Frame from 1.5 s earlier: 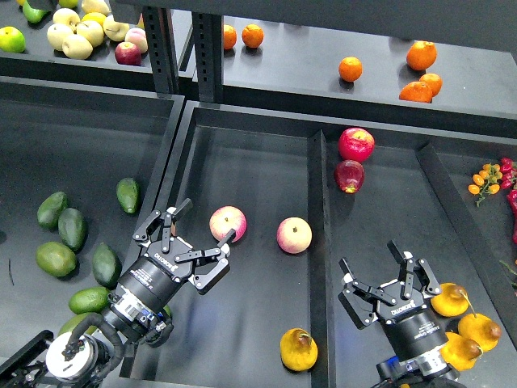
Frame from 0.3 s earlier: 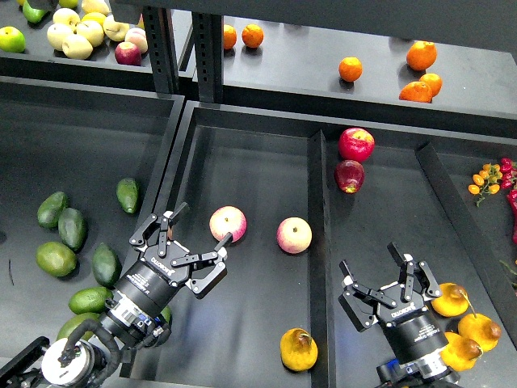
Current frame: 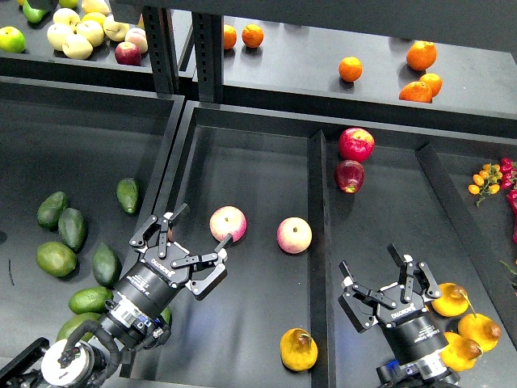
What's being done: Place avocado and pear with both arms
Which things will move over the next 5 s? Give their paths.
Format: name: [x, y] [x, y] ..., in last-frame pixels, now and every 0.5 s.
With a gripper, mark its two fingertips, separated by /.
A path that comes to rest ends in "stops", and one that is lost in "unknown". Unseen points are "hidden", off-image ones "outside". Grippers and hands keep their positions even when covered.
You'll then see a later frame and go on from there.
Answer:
robot's left gripper: [195, 215]/[233, 244] [192, 221]/[230, 250] [198, 229]/[235, 260] [220, 241]/[223, 293] [215, 261]/[184, 294] [195, 251]/[152, 262] [219, 289]/[174, 285] [185, 271]/[141, 268] [181, 285]/[137, 285] [175, 294]/[131, 295] [190, 292]/[147, 295]
robot's right gripper: [387, 250]/[344, 264] [386, 250]/[343, 264] [385, 251]/[342, 265] [386, 244]/[345, 256] [396, 212]/[356, 220] [399, 147]/[359, 155] [401, 122]/[361, 128] [404, 115]/[364, 121] [401, 116]/[361, 121] [400, 115]/[360, 121] [397, 117]/[357, 123]

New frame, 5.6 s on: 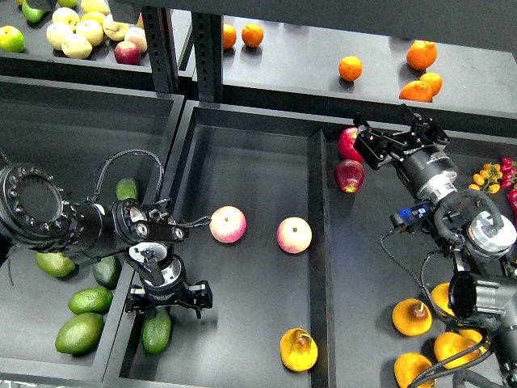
green avocado: [157, 330] [159, 331] [159, 331] [159, 331] [161, 333] [169, 334] [181, 326] [197, 280] [191, 199] [120, 204] [109, 220]
robot's left gripper: [191, 307]/[147, 310] [197, 302]/[154, 304] [191, 297]/[148, 298] [188, 303]/[144, 303] [184, 317]/[143, 318] [180, 320]/[151, 321] [177, 319]/[166, 320] [205, 265]/[193, 266] [184, 184]/[172, 186] [110, 184]/[98, 187] [96, 202]/[83, 205]

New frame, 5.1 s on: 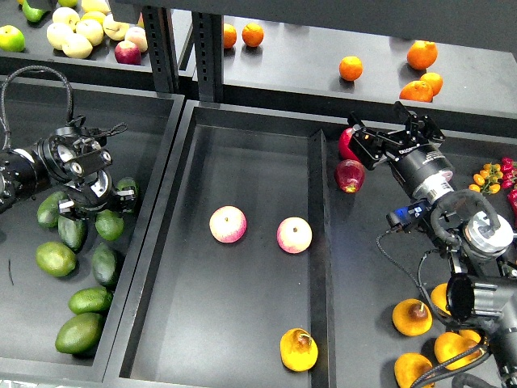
green avocado: [109, 223] [112, 230] [117, 226] [123, 224] [120, 236] [117, 239] [117, 239] [117, 239] hidden hidden [117, 239]
robot's left gripper: [100, 206]/[86, 209] [110, 215]/[91, 219] [115, 214]/[88, 220] [123, 213]/[87, 220] [164, 158]/[134, 185] [199, 96]/[194, 143] [223, 101]/[246, 153] [168, 128]/[208, 167] [164, 171]/[202, 207] [173, 178]/[210, 215] [174, 179]/[211, 216]
robot's right gripper: [391, 115]/[351, 122] [390, 114]/[350, 122] [390, 114]/[350, 122] [391, 115]/[351, 122] [389, 113]/[349, 122] [379, 129]/[340, 139] [357, 176]/[324, 204] [371, 197]/[348, 238] [337, 231]/[333, 278] [327, 278]/[338, 324] [312, 301]/[327, 344]

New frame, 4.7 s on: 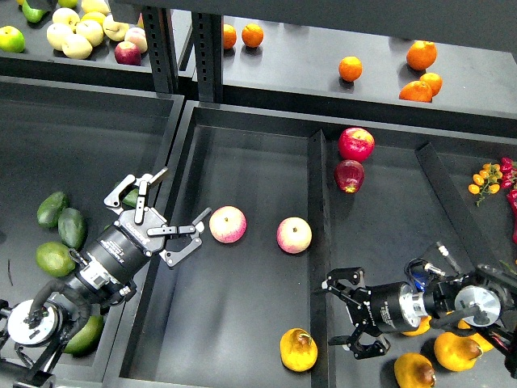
yellow pear: [299, 350] [299, 350] [299, 350] [299, 350] [296, 348] [293, 349] [292, 350] [298, 305] [355, 296] [371, 332] [372, 340]
robot's right gripper: [319, 289]/[332, 334] [308, 303]/[324, 346] [301, 306]/[315, 346] [298, 318]/[311, 355] [297, 320]/[308, 351] [291, 337]/[295, 349] [288, 332]/[292, 344] [296, 287]/[298, 299] [360, 278]/[362, 291] [369, 321]/[372, 334] [372, 328]/[374, 344]

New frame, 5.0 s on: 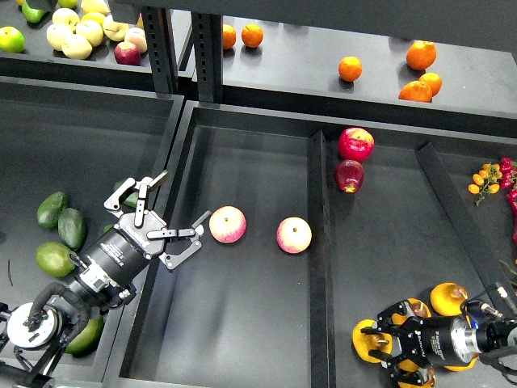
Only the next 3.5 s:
yellow pear: [372, 340] [367, 345] [362, 349] stops
robot's left gripper: [174, 182]/[211, 219] [174, 182]/[211, 219] [174, 182]/[211, 219] [174, 182]/[211, 219] [180, 166]/[215, 203] [179, 168]/[213, 200] [174, 168]/[209, 190] [181, 173]/[217, 196]
robot's right gripper: [372, 328]/[374, 344] [364, 333]/[368, 353] [363, 327]/[371, 362] [357, 276]/[358, 322] [380, 203]/[351, 238] [386, 193]/[347, 214] [385, 201]/[346, 220] [364, 219]/[324, 238]

